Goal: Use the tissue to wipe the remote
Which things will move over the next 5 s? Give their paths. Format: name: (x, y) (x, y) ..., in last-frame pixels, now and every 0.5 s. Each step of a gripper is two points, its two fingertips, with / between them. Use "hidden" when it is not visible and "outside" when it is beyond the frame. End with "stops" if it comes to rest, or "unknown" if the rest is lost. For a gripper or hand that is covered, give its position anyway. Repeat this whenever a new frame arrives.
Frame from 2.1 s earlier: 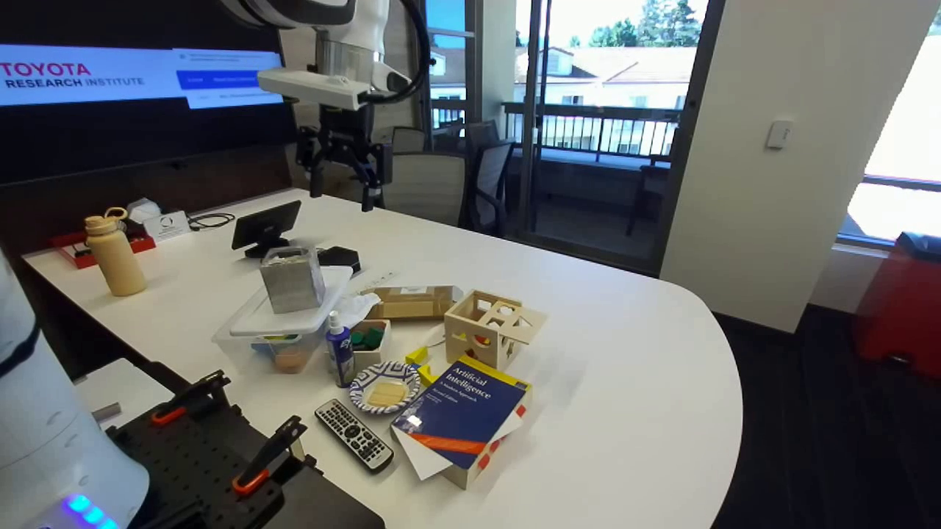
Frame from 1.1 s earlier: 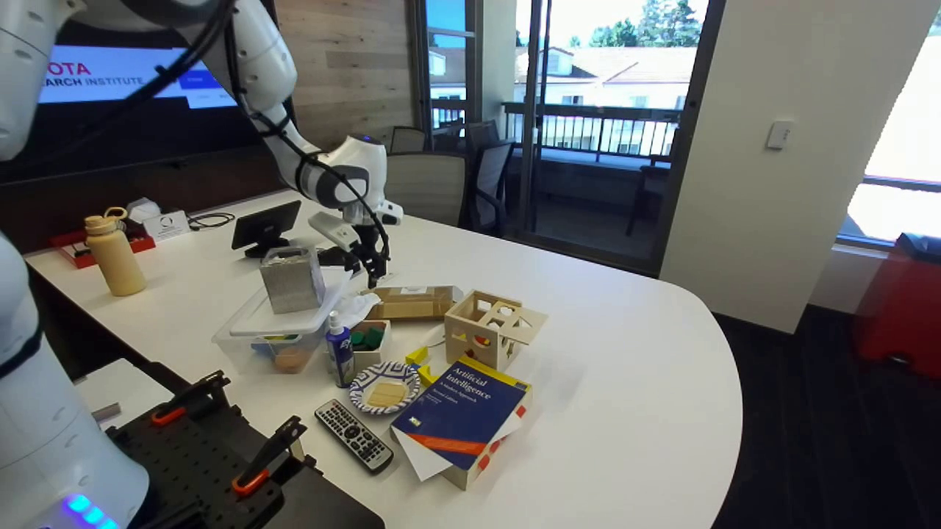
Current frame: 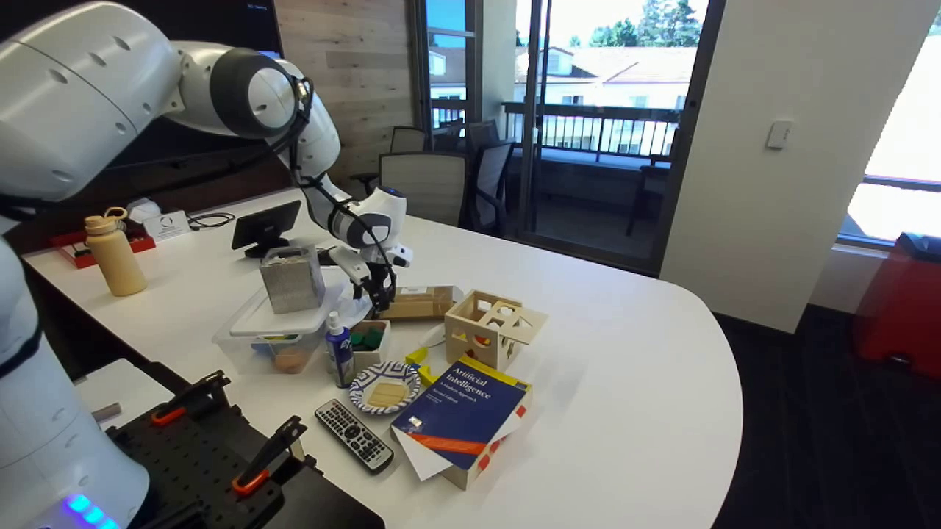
white tissue: (354, 307) (353, 307) (351, 307) (355, 299) (359, 289) (353, 289) (341, 311) (331, 335) (329, 360) (326, 385) (330, 406)
gripper: (375, 318)/(358, 300) (370, 314)/(362, 304) (361, 313)/(361, 313) (373, 291)/(372, 291) (381, 265)/(381, 265) (372, 264)/(372, 264) (366, 289)/(366, 289) (357, 324)/(358, 324) (340, 369)/(340, 368) (343, 381)/(343, 380) (354, 399)/(354, 398)

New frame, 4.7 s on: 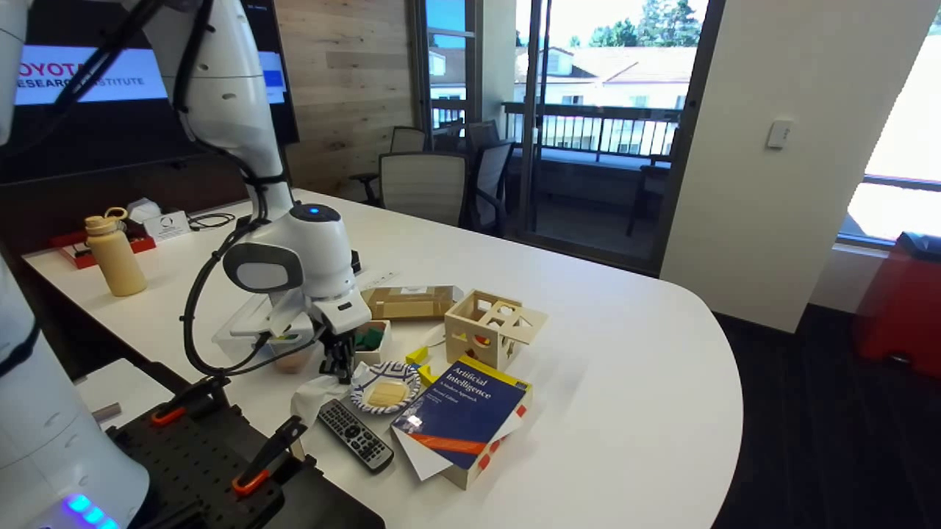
white tissue: (325, 394) (333, 412) (340, 426) (346, 433) (351, 439) (347, 432) (340, 423) (331, 418) (327, 420) (331, 434) (336, 443)
gripper: (347, 382)/(347, 382) (356, 409)/(357, 409) (367, 420)/(367, 419) (376, 432)/(376, 431) (375, 440)/(376, 439) (377, 427)/(377, 426) (368, 413)/(368, 413) (351, 410)/(351, 410) (347, 417)/(347, 417) (348, 433)/(348, 433) (356, 441)/(356, 440)

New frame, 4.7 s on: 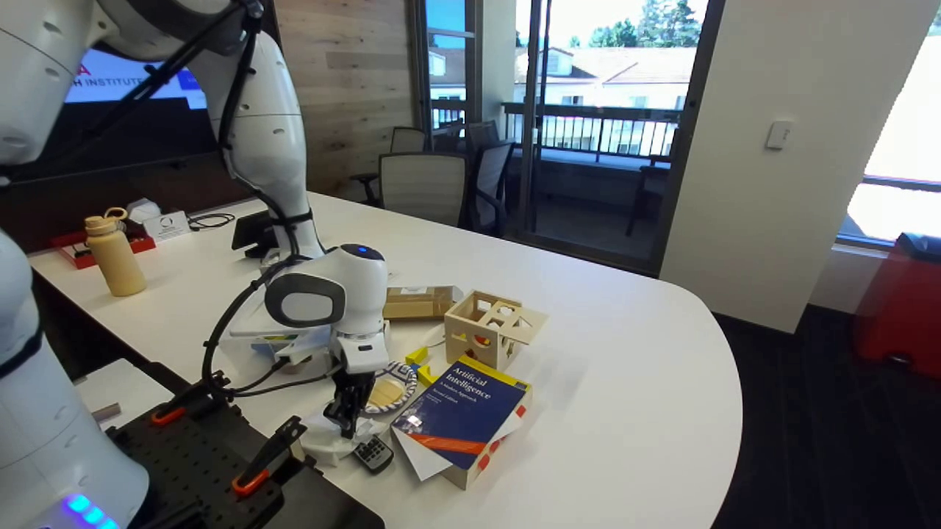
white tissue: (334, 438) (337, 445) (343, 447) (337, 440) (330, 433) (322, 424) (315, 417) (340, 360) (361, 309) (355, 303) (350, 296)
gripper: (350, 435)/(351, 435) (359, 443)/(360, 443) (366, 443)/(367, 443) (362, 431)/(362, 431) (353, 418)/(353, 418) (341, 408)/(341, 407) (340, 401)/(340, 401) (360, 352)/(361, 352) (385, 278)/(385, 277) (378, 240)/(378, 240) (353, 259)/(353, 258)

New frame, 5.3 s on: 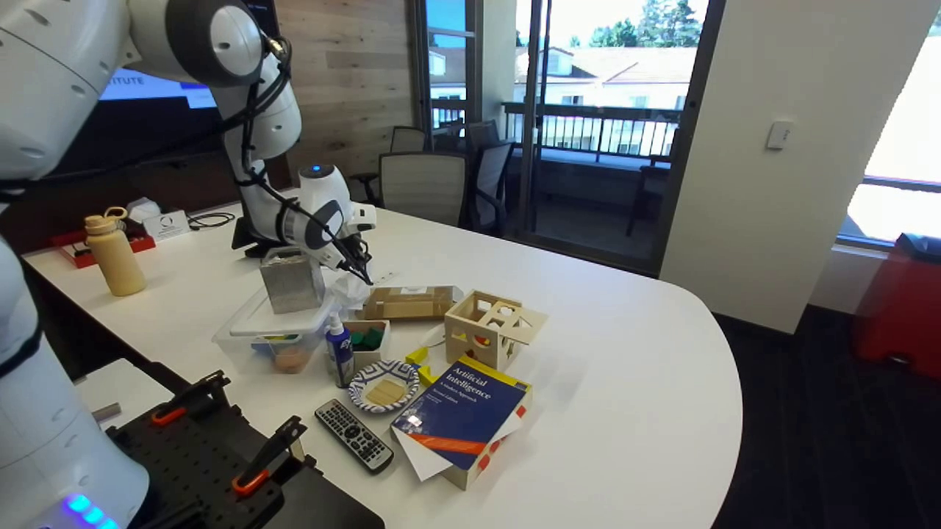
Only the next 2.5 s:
gripper: (359, 267)/(359, 267) (363, 280)/(363, 279) (368, 281)/(362, 277) (381, 263)/(362, 249) (399, 249)/(379, 234) (391, 251)/(374, 236)

